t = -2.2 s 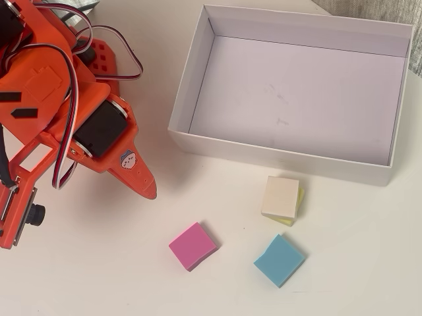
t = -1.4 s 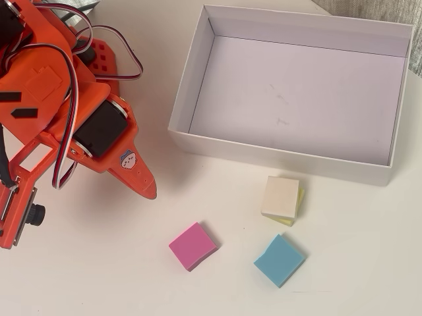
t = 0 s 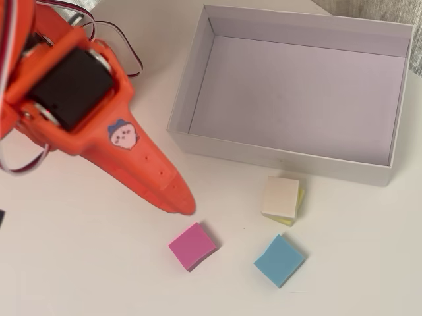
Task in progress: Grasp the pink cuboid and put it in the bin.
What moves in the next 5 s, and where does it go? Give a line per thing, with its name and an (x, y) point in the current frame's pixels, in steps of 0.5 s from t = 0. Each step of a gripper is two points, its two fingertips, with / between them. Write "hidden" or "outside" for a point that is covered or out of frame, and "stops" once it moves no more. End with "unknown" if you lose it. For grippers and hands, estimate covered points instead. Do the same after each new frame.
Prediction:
pink cuboid: (193, 246) (193, 246) (193, 246) (193, 246) (193, 246) (193, 246) (204, 246) (223, 172) (245, 82) (255, 124) (255, 124)
orange gripper: (193, 213)/(177, 211) (234, 249)/(195, 220) (209, 309)/(184, 257) (195, 298)/(175, 241) (200, 296)/(179, 240) (205, 294)/(183, 239) (206, 285)/(191, 244) (232, 192)/(211, 173) (284, 61)/(248, 82) (378, 1)/(326, 115) (140, 168)/(161, 230)

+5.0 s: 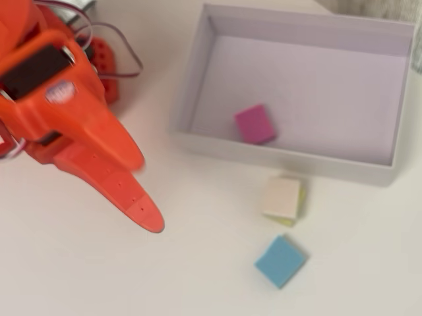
orange gripper: (140, 168)/(161, 230) (142, 192)/(149, 214) (143, 207)/(141, 205) stops

